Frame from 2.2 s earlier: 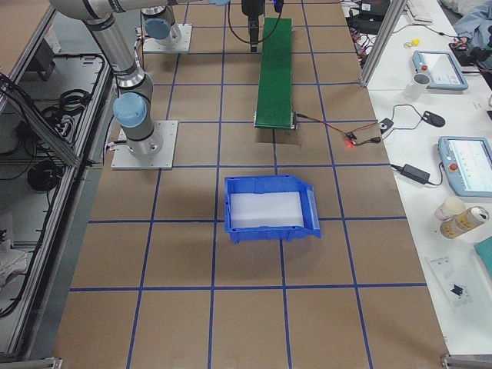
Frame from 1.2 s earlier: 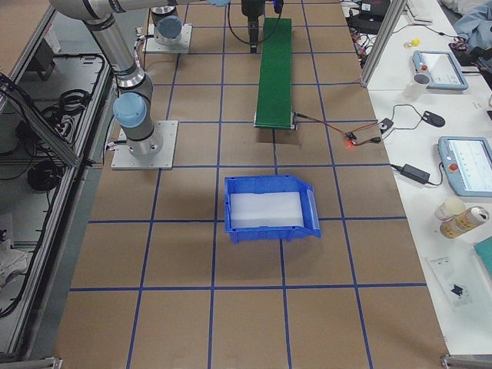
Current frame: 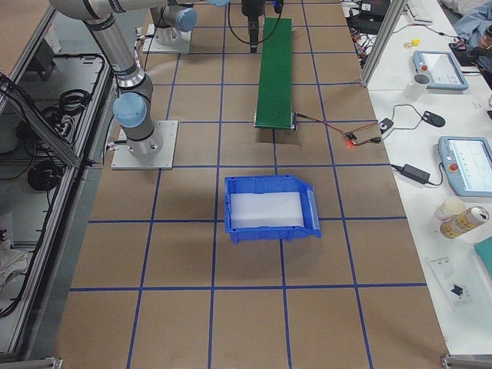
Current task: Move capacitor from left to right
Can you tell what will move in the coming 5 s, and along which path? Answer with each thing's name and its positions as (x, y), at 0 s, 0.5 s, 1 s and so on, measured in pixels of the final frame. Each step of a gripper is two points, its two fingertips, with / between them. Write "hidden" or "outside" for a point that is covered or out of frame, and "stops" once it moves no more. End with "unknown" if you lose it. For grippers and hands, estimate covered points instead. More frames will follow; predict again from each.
small dark cylindrical capacitor: hidden hidden hidden hidden hidden hidden hidden hidden (281, 17) (280, 22) (279, 27)
robot's left gripper: outside outside outside/(250, 1) outside outside outside outside (281, 9)/(281, 12) (279, 18)/(279, 21) (279, 18)/(279, 22) (276, 3)/(276, 10)

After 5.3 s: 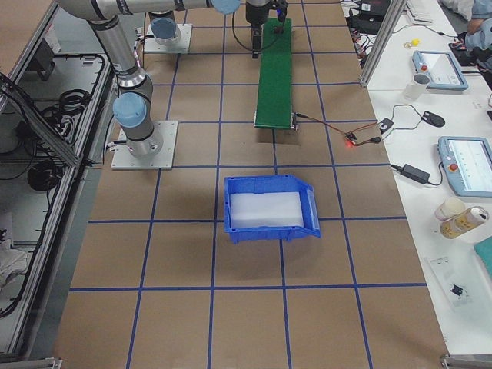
robot's left gripper: outside outside outside outside outside/(259, 0) stops
robot's right gripper: (255, 43)/(256, 58) (268, 59)/(269, 74) (269, 71)/(270, 85) (268, 75)/(268, 89) (268, 75)/(269, 89) (271, 76)/(271, 91) (273, 80)/(274, 95) (271, 85)/(272, 100) stops

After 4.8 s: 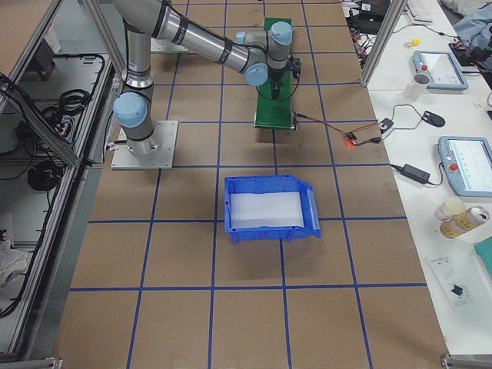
small dark cylindrical capacitor: hidden (276, 98) (277, 98) (279, 98) (283, 105) (292, 127) (286, 164) (276, 205) (273, 212) stops
robot's right gripper: (273, 85)/(273, 100) (273, 85)/(274, 101) (273, 87)/(274, 101) (271, 97)/(271, 102) (283, 96)/(284, 101) (291, 119)/(293, 125) (279, 171)/(282, 178) (271, 207)/(274, 215) (267, 192)/(272, 208) (266, 124)/(269, 145) (259, 64)/(258, 80)

